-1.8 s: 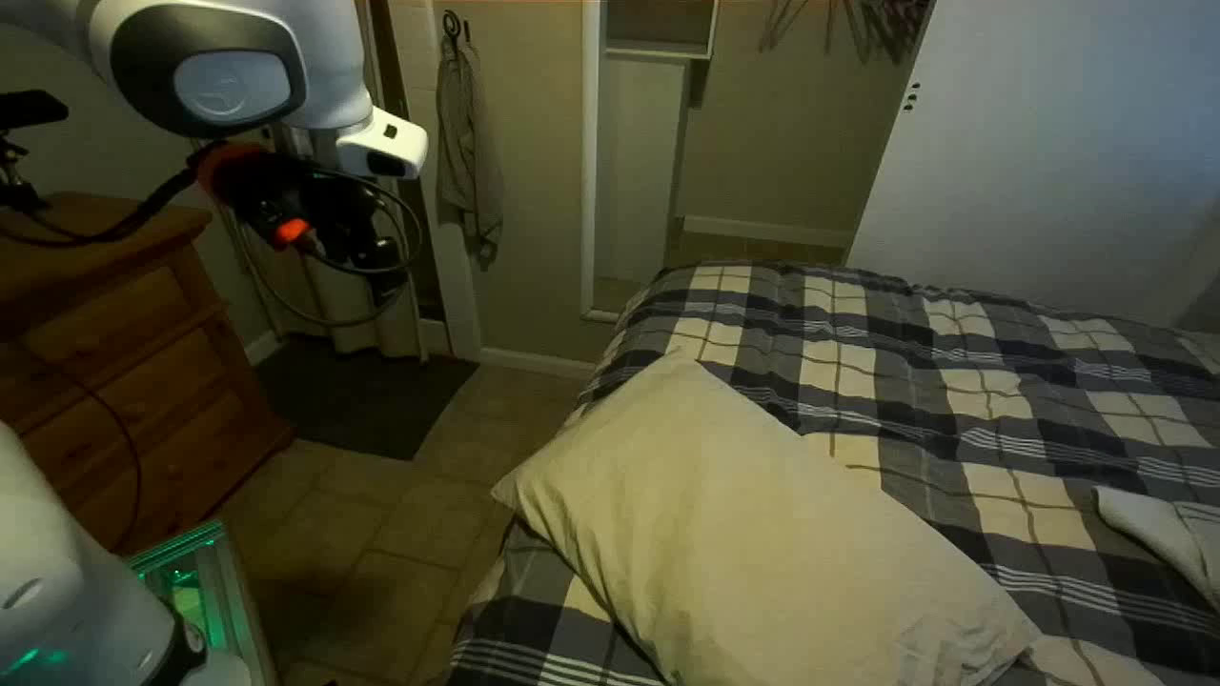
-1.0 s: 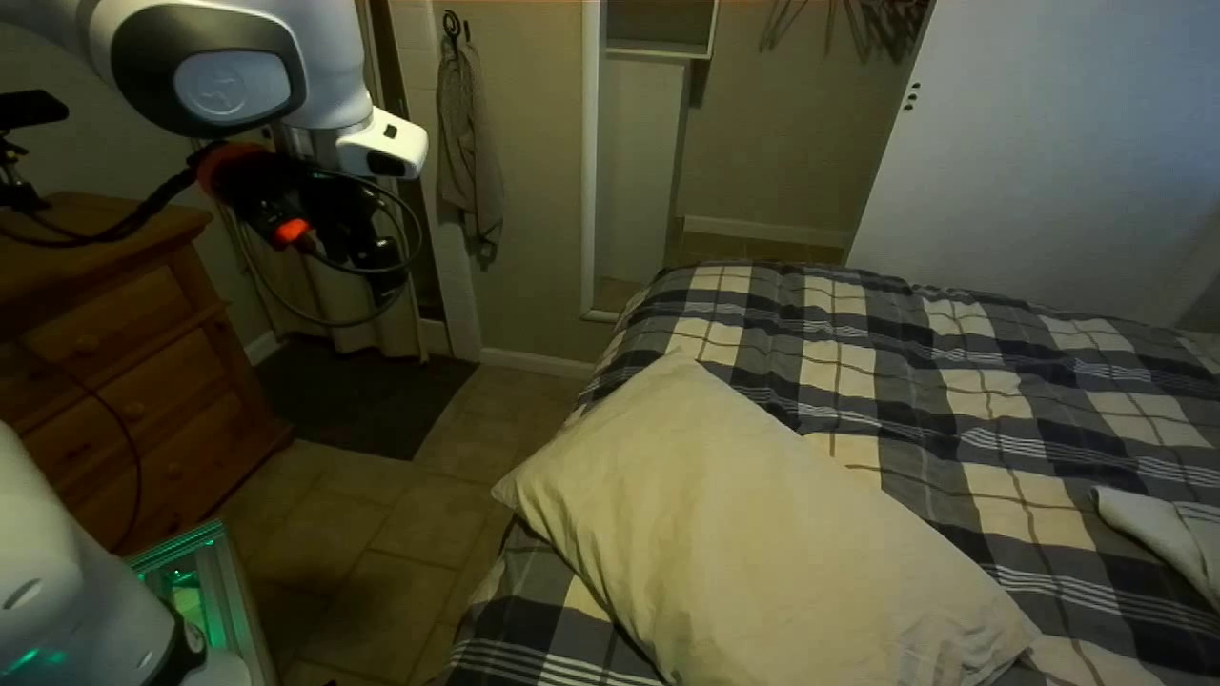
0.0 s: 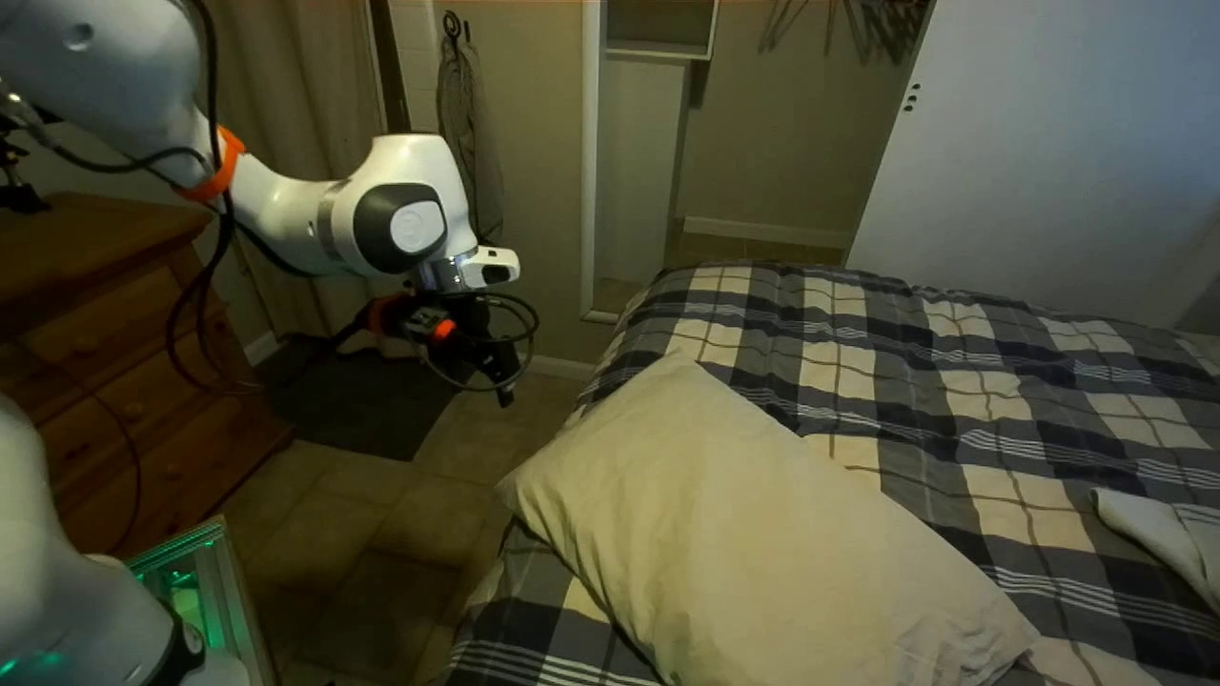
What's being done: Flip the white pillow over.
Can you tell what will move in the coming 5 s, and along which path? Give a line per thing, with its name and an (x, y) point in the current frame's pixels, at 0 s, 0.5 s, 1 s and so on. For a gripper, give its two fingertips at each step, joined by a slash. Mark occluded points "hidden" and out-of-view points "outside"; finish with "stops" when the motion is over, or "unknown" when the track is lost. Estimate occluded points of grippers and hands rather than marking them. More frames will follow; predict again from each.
white pillow: (745, 545) (745, 545) (745, 545) (745, 545) (745, 545) (746, 545) (746, 545) (747, 545) (746, 542) (734, 531) (691, 500)
gripper: (510, 402)/(467, 390) (541, 414)/(502, 402) (540, 411)/(501, 400) (553, 415)/(516, 408) (560, 430)/(526, 424) (568, 447)/(535, 444) (573, 461)/(542, 458) (570, 464)/(556, 462) (558, 451)/(555, 450) (548, 410)/(544, 410) (527, 338)/(523, 338)

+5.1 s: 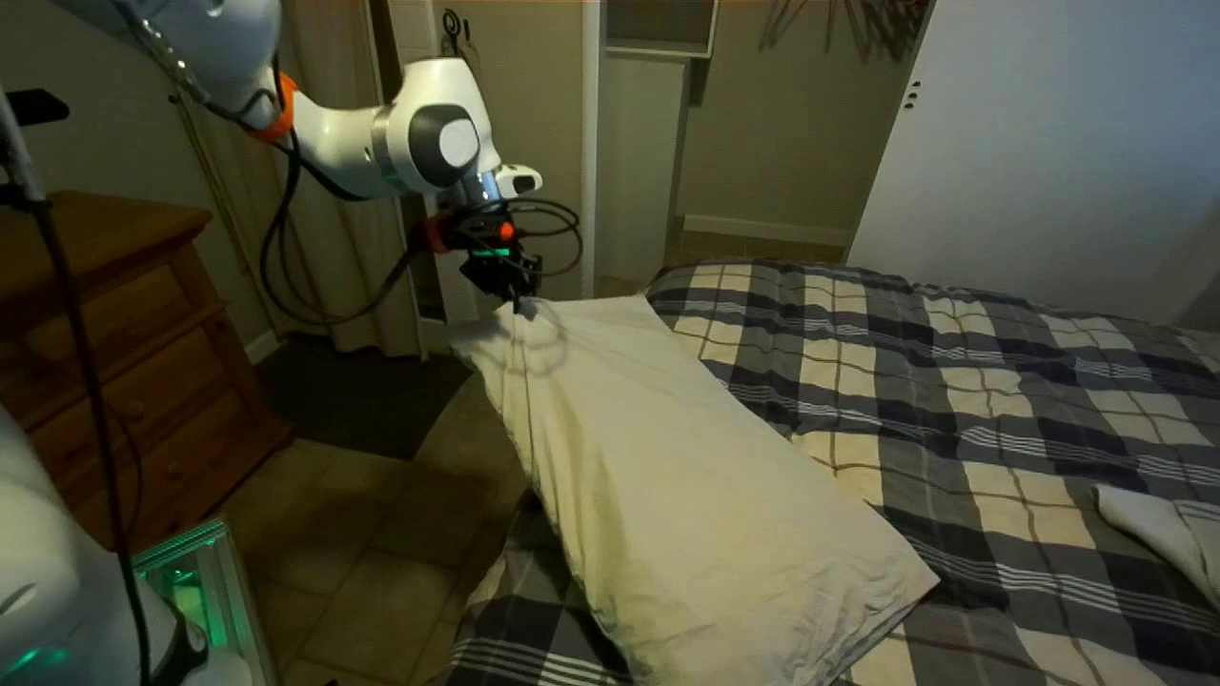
white pillow: (677, 490) (624, 446) (584, 406) (578, 398) (578, 399) (578, 400) (555, 382) (517, 333) (530, 314) (553, 339) (562, 345)
gripper: (520, 314)/(516, 315) (513, 238)/(508, 238) (483, 175)/(478, 177) (483, 174)/(478, 175) (483, 174)/(478, 175) (483, 177)/(478, 179) (460, 171)/(455, 173) (448, 96)/(443, 99) (486, 50)/(480, 54) (544, 67)/(539, 72) (570, 65)/(565, 71)

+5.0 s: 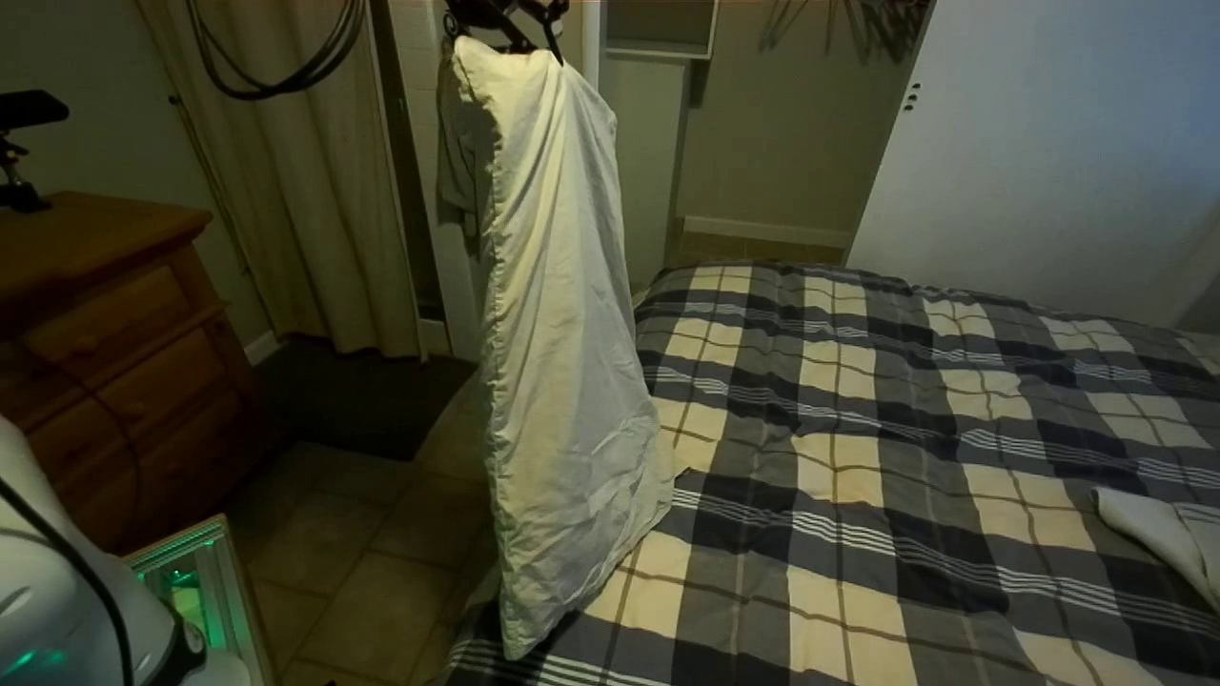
white pillow: (562, 345) (562, 347) (593, 360) (627, 374) (654, 389) (677, 403) (701, 421) (761, 464) (854, 527) (862, 598) (839, 633)
gripper: (570, 65)/(565, 71) (570, 67)/(564, 73) (636, 92)/(630, 99) (743, 102)/(736, 111) (785, 166)/(777, 174) (852, 210)/(842, 219) (851, 217)/(841, 226) (927, 316)/(915, 323) (978, 393)/(965, 400) (1123, 440)/(1019, 474) (1021, 448)/(877, 447)

